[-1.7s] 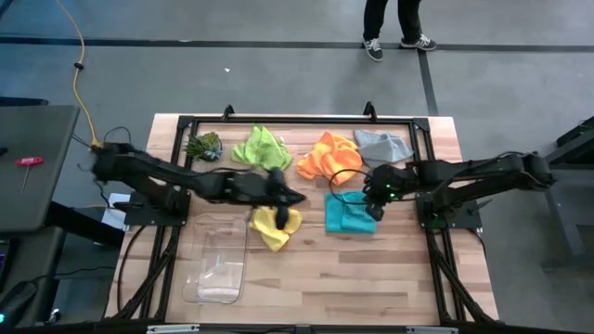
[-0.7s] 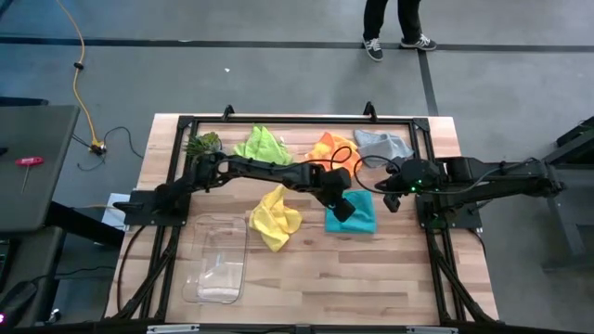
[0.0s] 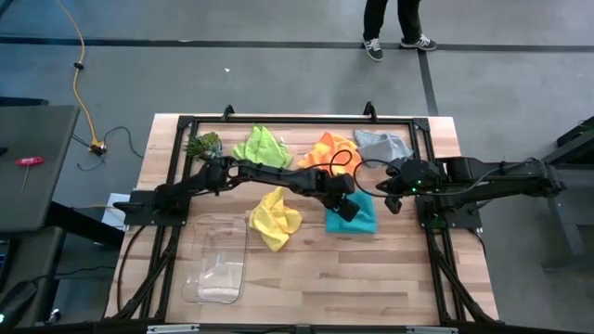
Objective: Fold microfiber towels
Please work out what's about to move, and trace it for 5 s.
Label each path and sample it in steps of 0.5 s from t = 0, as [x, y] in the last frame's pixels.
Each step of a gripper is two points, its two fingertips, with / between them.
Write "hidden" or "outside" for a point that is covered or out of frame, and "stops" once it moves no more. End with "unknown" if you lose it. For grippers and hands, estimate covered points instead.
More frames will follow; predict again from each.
robot's left gripper: [339, 206]/[348, 212] [349, 207]/[357, 212] [348, 206]/[354, 210] [354, 207]/[354, 207] [357, 208]/[357, 208] [350, 207]/[350, 207] [348, 208]/[348, 208] [342, 209]/[344, 211] [342, 209]/[348, 214] [347, 209]/[353, 214] [350, 210]/[356, 214]

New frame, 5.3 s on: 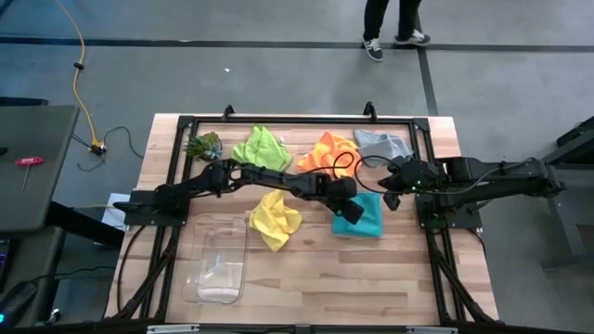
robot's right gripper: [378, 183]/[378, 183] [378, 183]/[378, 183] [391, 193]/[391, 193] [380, 215]/[380, 215] [375, 213]/[375, 213] stops

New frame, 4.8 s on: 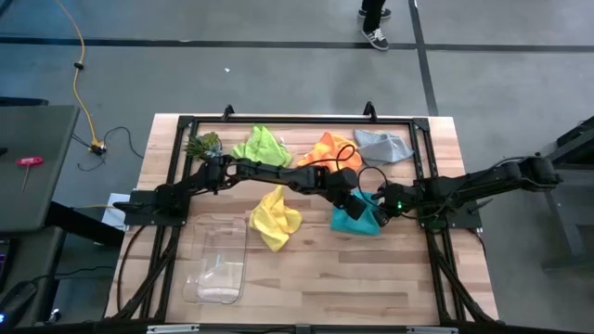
robot's left gripper: [356, 206]/[359, 209] [352, 207]/[356, 210] [352, 208]/[355, 211] [353, 210]/[355, 212] [358, 209]/[358, 209] [350, 205]/[350, 205] [340, 211]/[340, 211] [340, 209]/[340, 210] [336, 200]/[339, 205] [334, 171]/[336, 181] [306, 187]/[307, 197]
robot's right gripper: [374, 214]/[374, 214] [374, 215]/[374, 215] [374, 215]/[374, 215] [374, 215]/[374, 215] [373, 210]/[373, 210] [383, 199]/[383, 199] [388, 196]/[388, 196] [388, 196]/[388, 196] [387, 196]/[387, 196] [381, 199]/[385, 196] [375, 201]/[385, 196]

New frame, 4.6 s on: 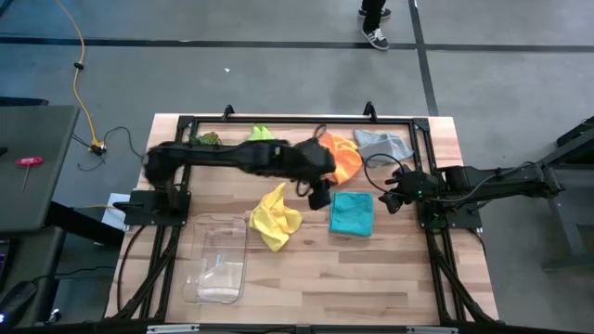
teal microfiber towel: [351, 214] [351, 214] [351, 214] [351, 214] [351, 214] [356, 214] [386, 210] stops
robot's left gripper: [334, 172]/[336, 183] [298, 185]/[298, 195] [261, 173]/[257, 182] [260, 170]/[258, 183] [259, 163]/[258, 175] [258, 160]/[258, 172] [258, 160]/[258, 172] [258, 160]/[259, 173] [275, 189]/[277, 203] [290, 230]/[289, 245] [290, 229]/[289, 244]
robot's right gripper: [379, 199]/[384, 195] [375, 202]/[385, 197] [369, 208]/[382, 208] [355, 206]/[366, 206] [344, 211]/[345, 210] [351, 217]/[351, 217] [385, 212]/[385, 212] [386, 209]/[386, 209] [369, 192]/[369, 192] stops

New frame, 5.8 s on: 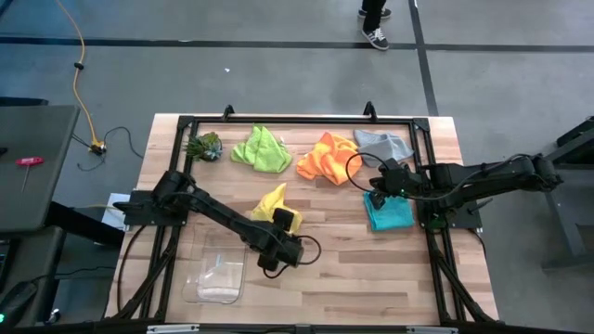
yellow microfiber towel: [275, 219] [275, 219] [277, 217] [287, 222] [305, 223] [316, 224] stops
robot's left gripper: [284, 230]/[280, 243] [288, 230]/[284, 240] [287, 232]/[287, 232] [301, 234]/[301, 234] [321, 227]/[321, 227] [320, 218]/[320, 218] [319, 216]/[319, 216] [319, 216]/[319, 216] [319, 216]/[319, 216] [320, 216]/[320, 216] [309, 211]/[308, 220]
robot's right gripper: [371, 183]/[371, 183] [370, 182]/[370, 182] [370, 182]/[370, 182] [371, 181]/[371, 181] [370, 180]/[370, 180] [349, 216]/[351, 211] [341, 235]/[343, 222] [330, 227]/[333, 216] [336, 221]/[339, 213] [338, 220]/[338, 220] [341, 219]/[341, 219]

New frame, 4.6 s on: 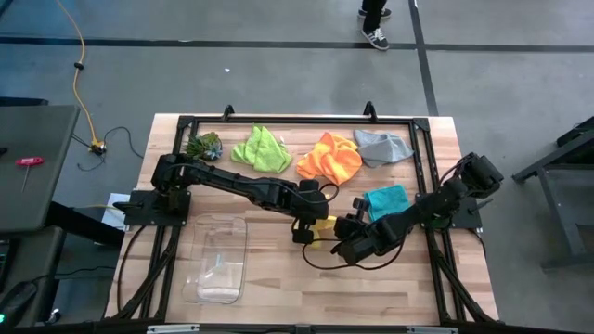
yellow microfiber towel: [315, 223] [314, 225] [318, 225] [325, 225] [330, 223] [328, 218] [327, 213] [312, 219] [306, 217] stops
robot's left gripper: [320, 216]/[320, 216] [303, 211]/[302, 221] [297, 213]/[295, 225] [317, 228]/[317, 240] [299, 198]/[300, 211] [276, 167]/[279, 181] [286, 187]/[287, 200] [290, 220]/[290, 232] [285, 220]/[287, 232] [281, 205]/[281, 216] [288, 202]/[286, 211]
robot's right gripper: [338, 221]/[338, 220] [342, 219]/[342, 219] [350, 214]/[350, 214] [357, 215]/[357, 215] [337, 184]/[337, 184] [328, 191]/[328, 191] [331, 190]/[331, 190] [320, 191]/[320, 191] [318, 185]/[318, 185] [322, 188]/[322, 188] [322, 189]/[322, 189]

